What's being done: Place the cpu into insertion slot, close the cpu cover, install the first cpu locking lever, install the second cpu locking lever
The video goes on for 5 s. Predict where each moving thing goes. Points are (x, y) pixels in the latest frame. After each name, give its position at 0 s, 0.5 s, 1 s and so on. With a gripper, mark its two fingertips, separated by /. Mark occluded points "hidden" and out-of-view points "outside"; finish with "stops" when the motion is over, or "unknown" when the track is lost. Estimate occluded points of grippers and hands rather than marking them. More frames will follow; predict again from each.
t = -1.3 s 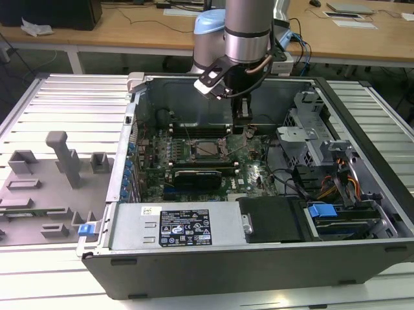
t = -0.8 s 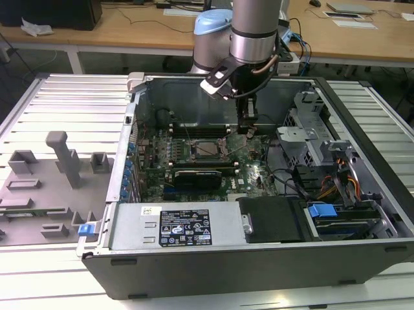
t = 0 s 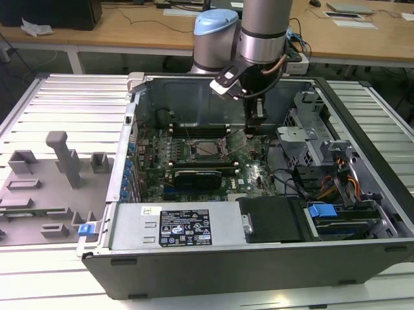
first metal cpu locking lever: (236, 150) (236, 150) (236, 150) (236, 150) (236, 150) (235, 149) (234, 149) (234, 149) (232, 148) (228, 147) (224, 147)
gripper: (250, 133)/(250, 133) (255, 133)/(255, 133) (257, 133)/(257, 133) (256, 136)/(256, 136) (256, 138)/(256, 138) (254, 139)/(254, 139) (249, 139)/(249, 139) (248, 139)/(248, 139) (245, 139)/(245, 139) (241, 139)/(241, 139) (234, 139)/(234, 139)

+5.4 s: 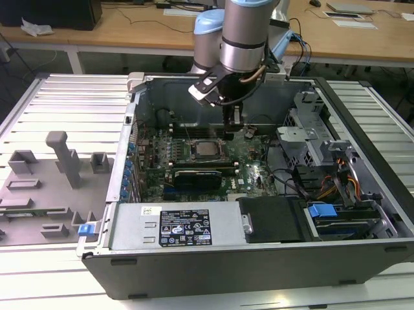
gripper: (229, 139)/(229, 139) (219, 140)/(219, 140) (216, 142)/(216, 142) (216, 142)/(216, 142) (217, 143)/(217, 143) (217, 144)/(217, 143) (218, 144)/(218, 144) stops

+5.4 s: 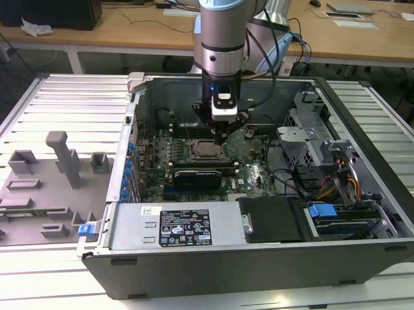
gripper: (221, 143)/(221, 143) (222, 143)/(221, 143) (222, 143)/(222, 143) (222, 143)/(222, 143) (220, 141)/(219, 141) (219, 141)/(219, 141) (217, 142)/(217, 142) (216, 142)/(216, 142) (212, 144)/(212, 144) stops

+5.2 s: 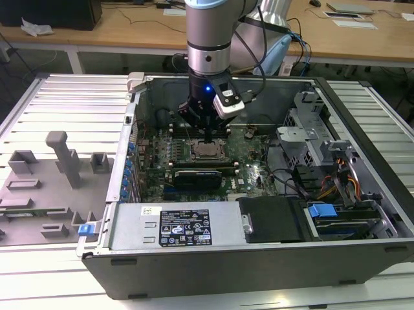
gripper: (209, 142)/(209, 142) (209, 142)/(209, 142) (209, 142)/(209, 142) (209, 142)/(209, 142) (210, 139)/(209, 139) (210, 137)/(210, 137) (207, 137)/(206, 137) (203, 137)/(203, 137) (196, 137)/(196, 137) (190, 137)/(190, 137) (185, 137)/(185, 137)

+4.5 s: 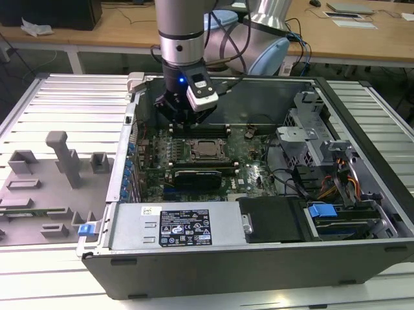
second metal cpu locking lever: (187, 132) (187, 132) (187, 132) (187, 132) (187, 132) (189, 132) (192, 131) (198, 132) (203, 134) stops
gripper: (190, 137)/(190, 137) (185, 137)/(185, 137) (182, 134)/(182, 134) (181, 128)/(180, 128) (179, 126)/(179, 126) (179, 124)/(179, 124) (187, 124)/(187, 124) (200, 124)/(199, 124) (207, 125)/(207, 125) (210, 125)/(209, 125) (211, 126)/(211, 126)

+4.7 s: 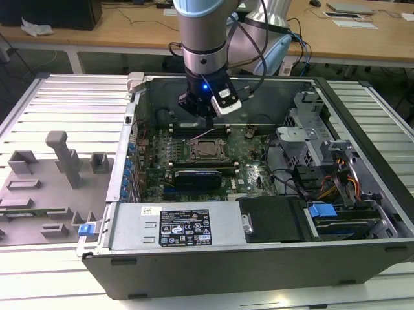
gripper: (210, 126)/(210, 126) (211, 126)/(211, 126) (212, 128)/(212, 128) (212, 131)/(212, 131) (212, 132)/(211, 132) (212, 133)/(211, 133) (212, 133)/(212, 133) (212, 135)/(212, 135) stops

